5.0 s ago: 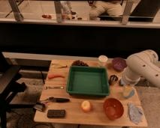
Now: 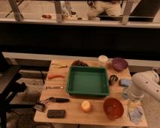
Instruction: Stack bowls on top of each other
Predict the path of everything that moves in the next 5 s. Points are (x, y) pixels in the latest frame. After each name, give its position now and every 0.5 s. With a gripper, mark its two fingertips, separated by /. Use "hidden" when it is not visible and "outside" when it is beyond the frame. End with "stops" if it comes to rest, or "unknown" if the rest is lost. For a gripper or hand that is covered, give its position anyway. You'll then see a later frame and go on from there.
robot's right gripper: (130, 109)/(124, 92) (131, 112)/(126, 95) (133, 112)/(127, 96) (131, 111)/(127, 94) (130, 111)/(127, 92) (129, 110)/(125, 92) (126, 114)/(121, 95) (123, 119)/(117, 99) (121, 124)/(115, 103) (122, 123)/(116, 102) (121, 120)/(116, 99)

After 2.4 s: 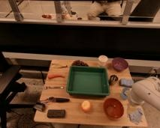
robot's right gripper: (129, 110)/(125, 92) (126, 113)/(122, 94) (123, 118)/(117, 98) (121, 124)/(115, 102) (122, 123)/(116, 102) (122, 120)/(116, 100) (121, 116)/(117, 96) (122, 111)/(118, 92) (121, 110)/(117, 92) (119, 109)/(115, 92) (118, 108)/(114, 91)

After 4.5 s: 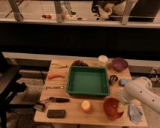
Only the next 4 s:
red bowl: (114, 109) (114, 109) (114, 109) (119, 110) (119, 112) (120, 112) (125, 109) (125, 104) (124, 98)
robot's right gripper: (119, 109)/(115, 92) (118, 108)/(114, 91) (116, 105)/(114, 94) (117, 101)/(116, 99) (116, 101)/(116, 100) (117, 99)/(117, 98) (122, 96)/(122, 95) (124, 92)/(124, 91) (121, 85)/(121, 84)

